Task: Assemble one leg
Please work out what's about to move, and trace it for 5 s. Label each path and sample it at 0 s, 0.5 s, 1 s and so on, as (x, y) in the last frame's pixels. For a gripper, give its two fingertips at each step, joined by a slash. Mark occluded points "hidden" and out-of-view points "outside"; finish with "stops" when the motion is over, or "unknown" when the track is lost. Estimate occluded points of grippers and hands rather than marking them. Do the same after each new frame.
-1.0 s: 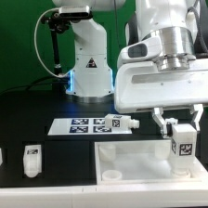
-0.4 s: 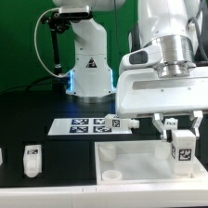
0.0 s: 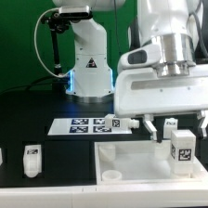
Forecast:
gripper: (161, 141)/(196, 138) (172, 139)/outside (165, 144)/(203, 140) (173, 143)/(192, 143) (179, 140)/(191, 146) (177, 139)/(196, 147) (165, 140)/(206, 143) (162, 147)/(194, 145) (169, 146)/(187, 147) (174, 145)/(187, 149) (177, 144)/(187, 151)

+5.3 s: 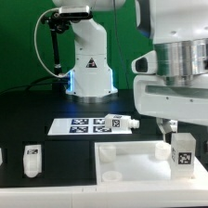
gripper: (174, 143)/outside (164, 147)/(206, 148) (165, 150)/(200, 149) (173, 148)/(190, 150) (178, 146)/(184, 153) (174, 145)/(190, 154) (169, 146)/(206, 153) (167, 149)/(202, 151) (174, 149)/(192, 152) (174, 146)/(183, 153) (181, 146)/(181, 153)

